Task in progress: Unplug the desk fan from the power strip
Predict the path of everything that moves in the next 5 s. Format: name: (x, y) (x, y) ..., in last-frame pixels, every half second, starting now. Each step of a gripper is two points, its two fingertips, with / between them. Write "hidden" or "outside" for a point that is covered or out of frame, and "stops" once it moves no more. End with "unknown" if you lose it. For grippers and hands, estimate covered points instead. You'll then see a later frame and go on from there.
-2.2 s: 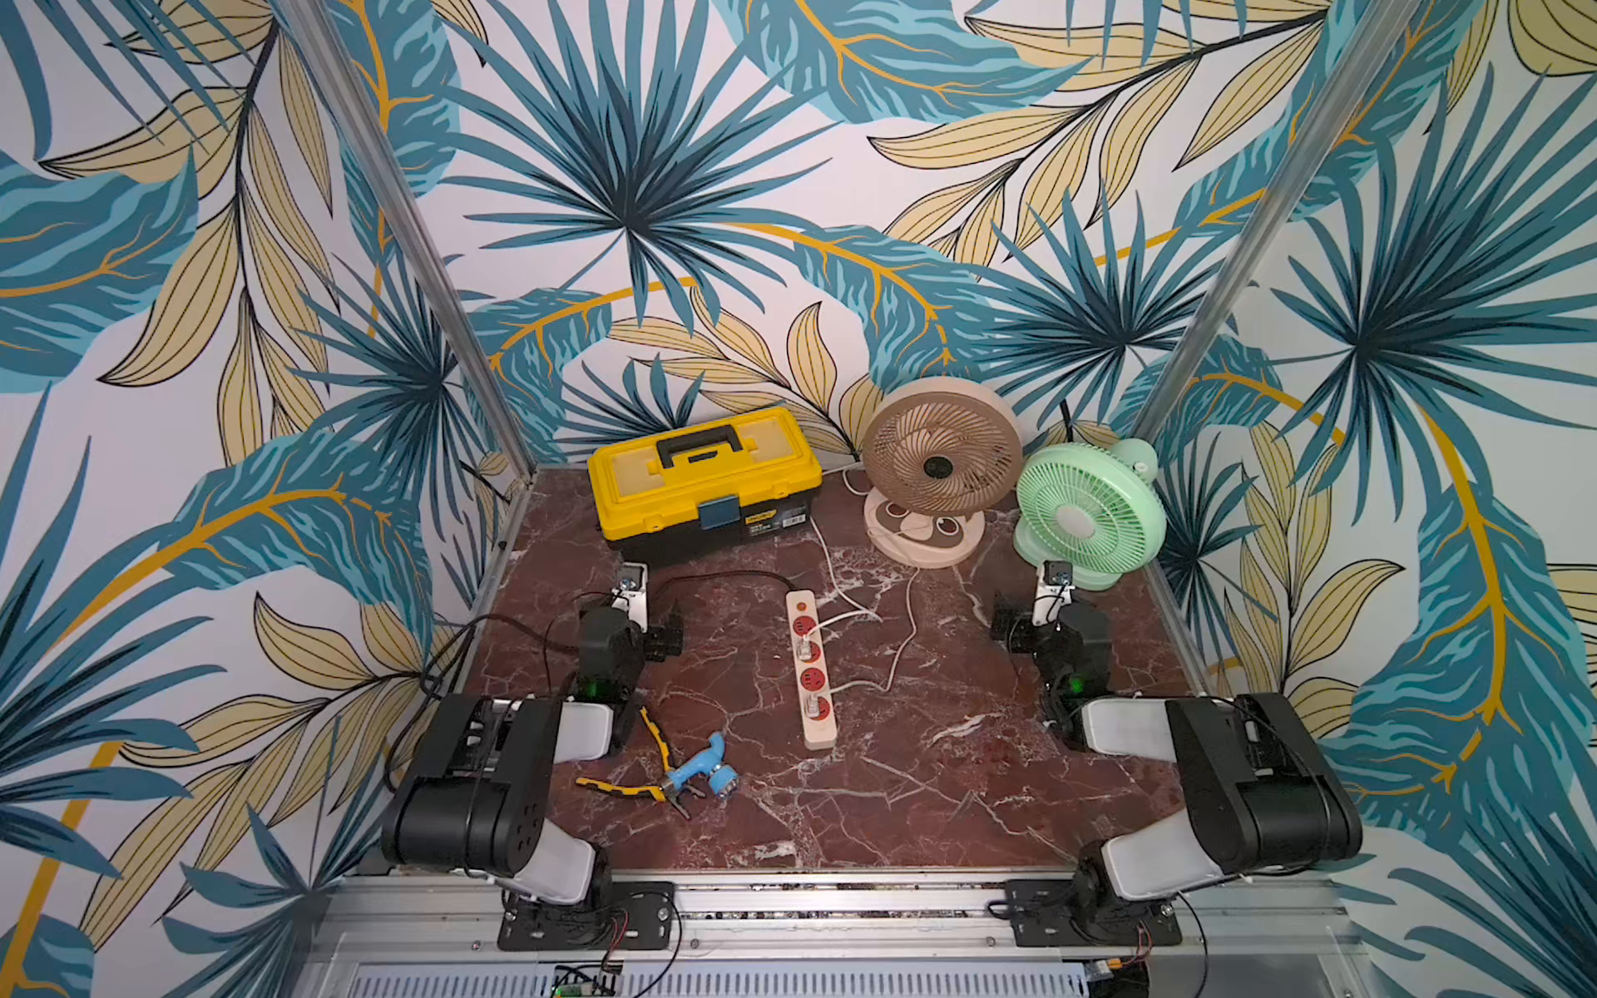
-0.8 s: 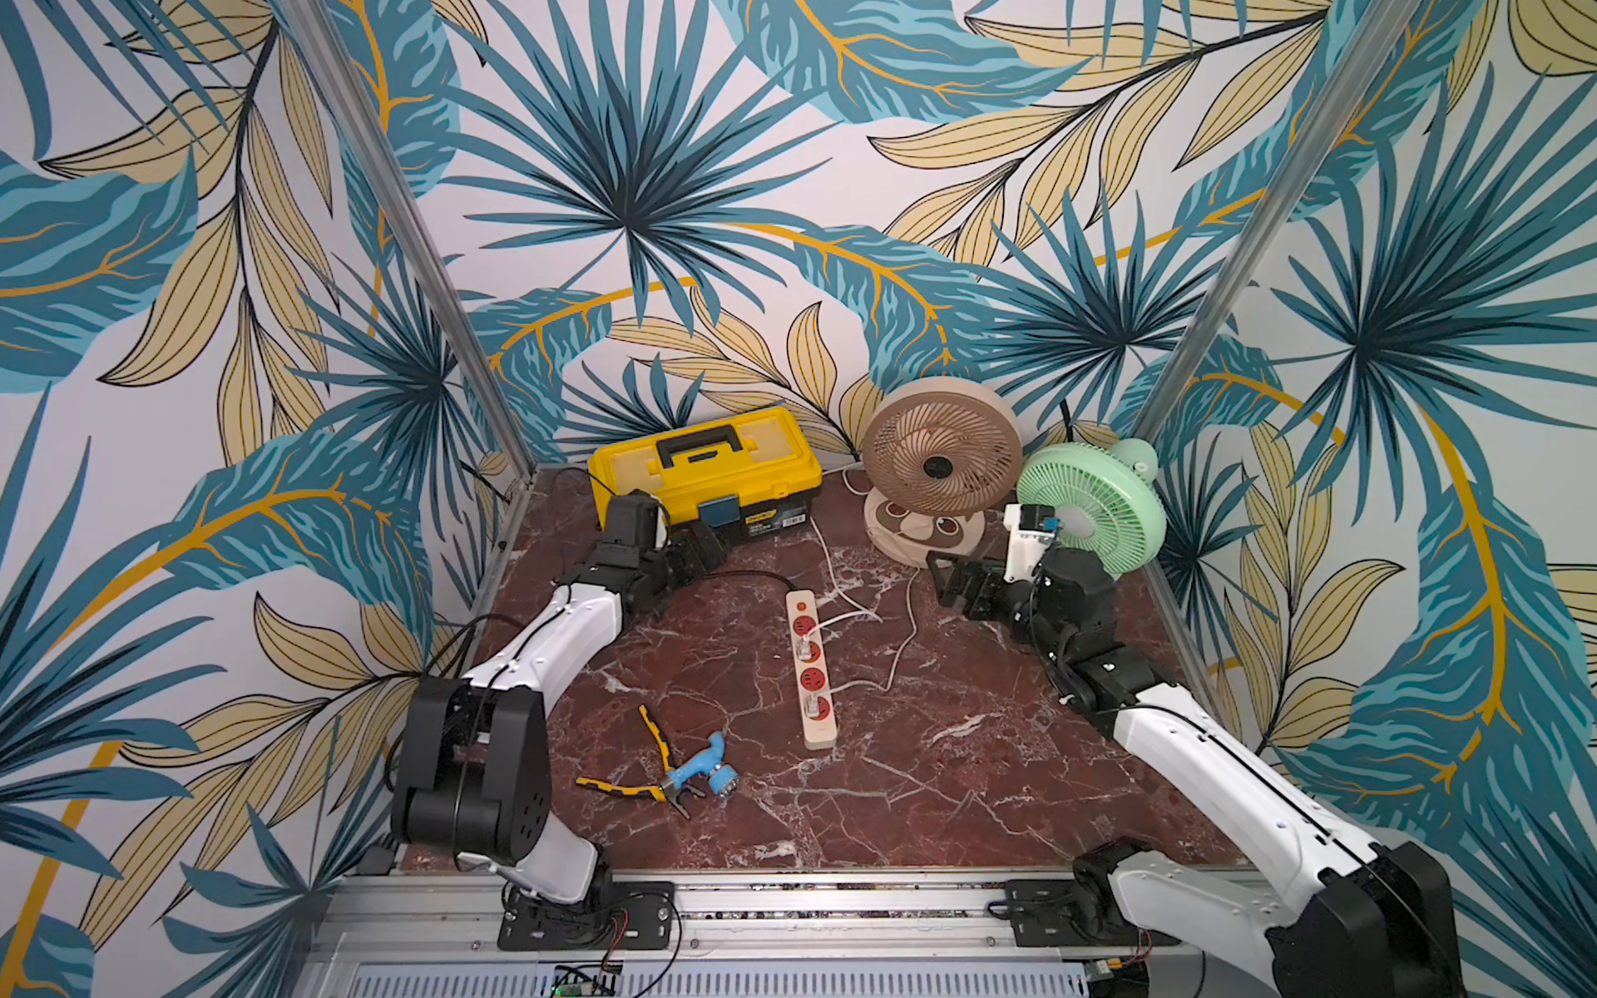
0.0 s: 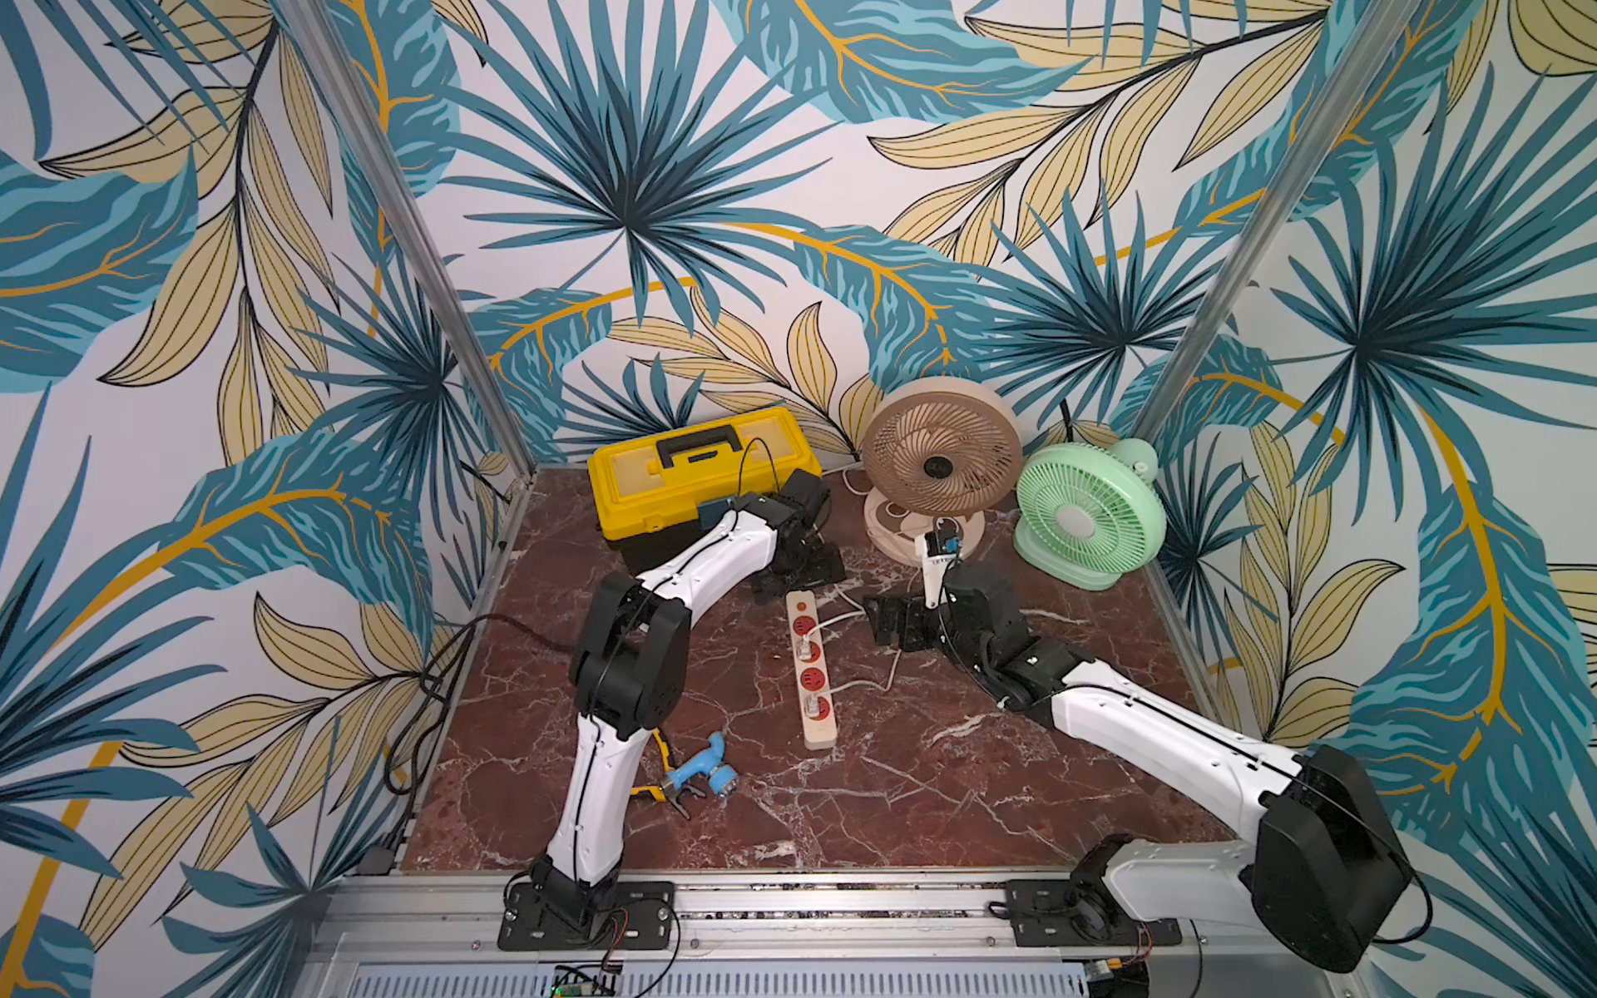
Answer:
left gripper: (771, 584)/(841, 566) (771, 601)/(836, 589) (780, 606)/(826, 598) stops
right gripper: (866, 631)/(876, 591) (866, 634)/(873, 594) (855, 645)/(862, 605) (834, 676)/(835, 635) (820, 721)/(814, 677) (823, 729)/(817, 685) (826, 722)/(821, 682) stops

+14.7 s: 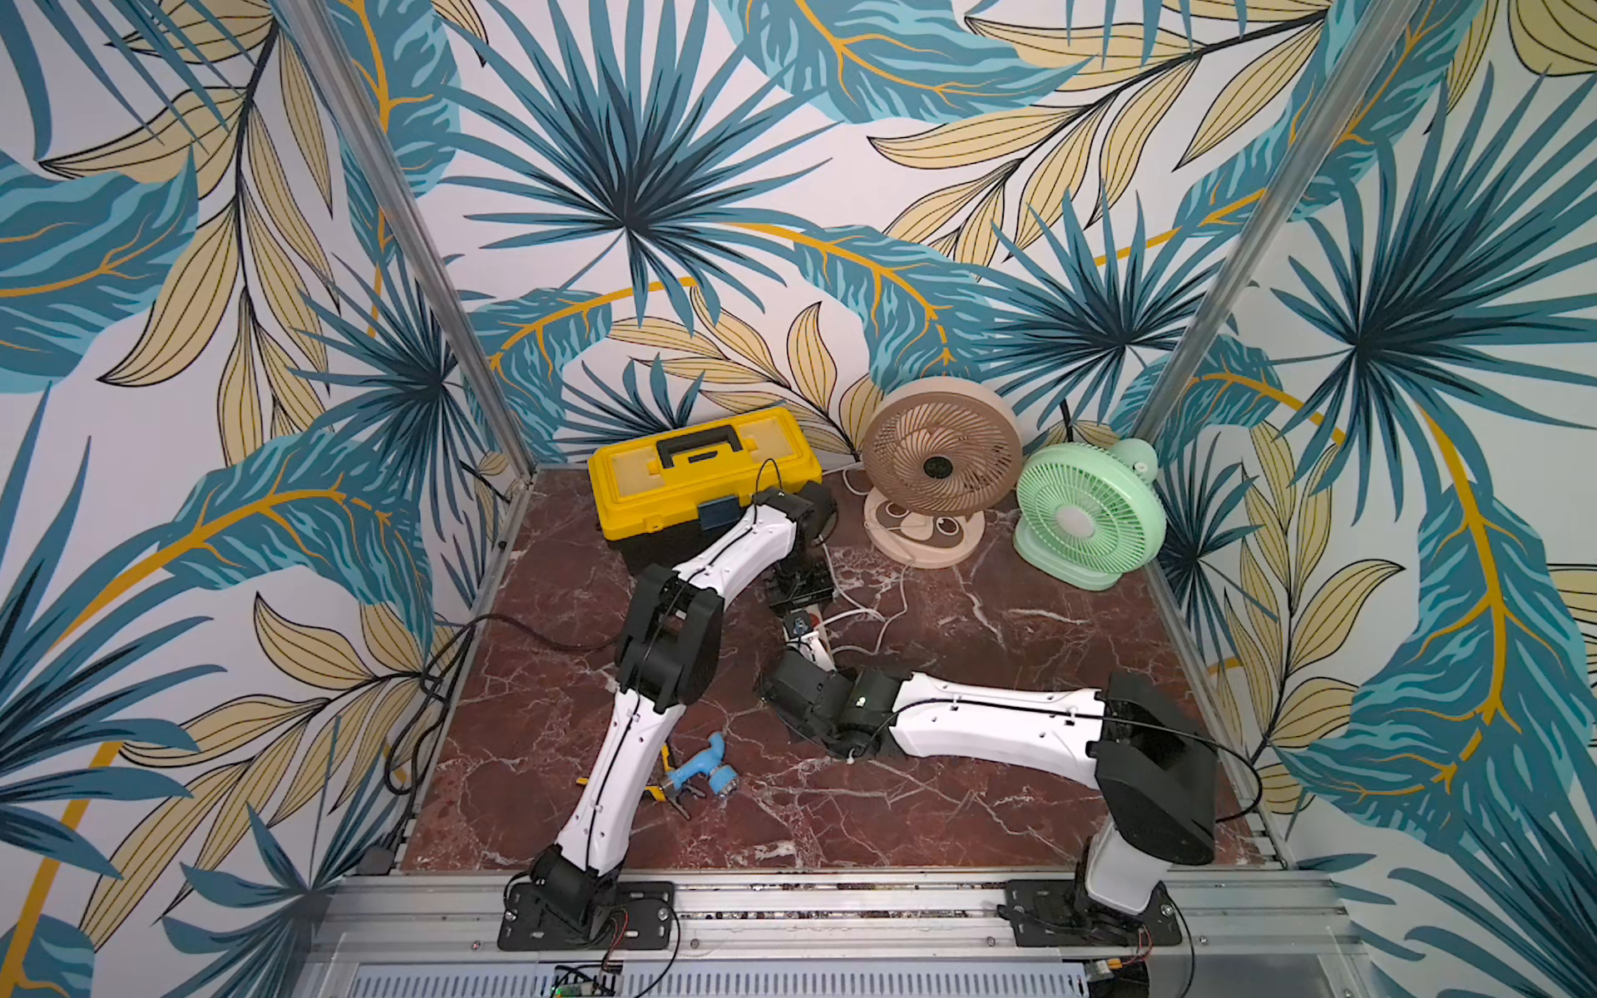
right gripper: (829, 711)/(823, 684) (844, 693)/(839, 666) (927, 625)/(932, 600) (902, 606)/(916, 588) (888, 610)/(917, 587) (873, 639)/(884, 603) (830, 669)/(827, 629) (806, 677)/(800, 637) (808, 671)/(804, 635) stops

